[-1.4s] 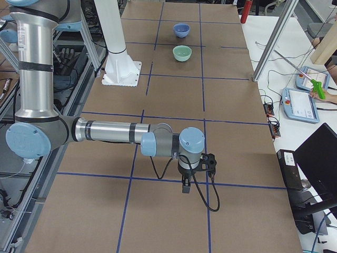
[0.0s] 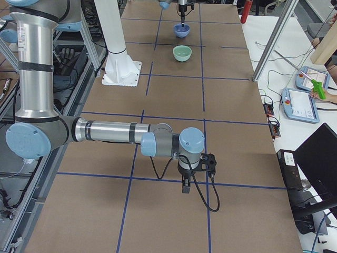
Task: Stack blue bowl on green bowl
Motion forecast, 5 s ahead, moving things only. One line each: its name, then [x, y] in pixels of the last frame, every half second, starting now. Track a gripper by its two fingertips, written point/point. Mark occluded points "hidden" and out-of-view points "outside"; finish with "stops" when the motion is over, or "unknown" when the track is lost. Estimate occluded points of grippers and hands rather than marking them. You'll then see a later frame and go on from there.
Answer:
blue bowl: [182, 30] [182, 30] [180, 25] [178, 20] [177, 14] [179, 15] [181, 26] [181, 34] [181, 42] [180, 46] [180, 46]
left gripper: [183, 27]/[183, 24] [182, 28]/[182, 26] [181, 23]/[181, 22] [179, 17]/[179, 16] [177, 11]/[177, 10] [178, 12]/[178, 11] [180, 22]/[180, 21] [180, 30]/[180, 29] [179, 38]/[179, 37] [179, 42]/[179, 41] [179, 42]/[179, 41]

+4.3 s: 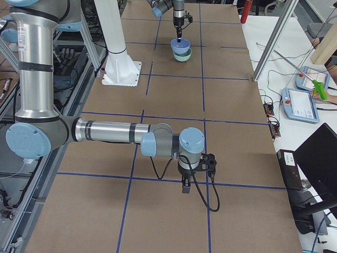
left gripper: [179, 42]/[179, 41] [179, 42]/[179, 41] [180, 42]/[180, 41] [182, 40]/[182, 39] [185, 38]/[185, 35] [189, 35]/[189, 31] [193, 17]/[193, 14] [196, 6]/[196, 3] outside outside outside

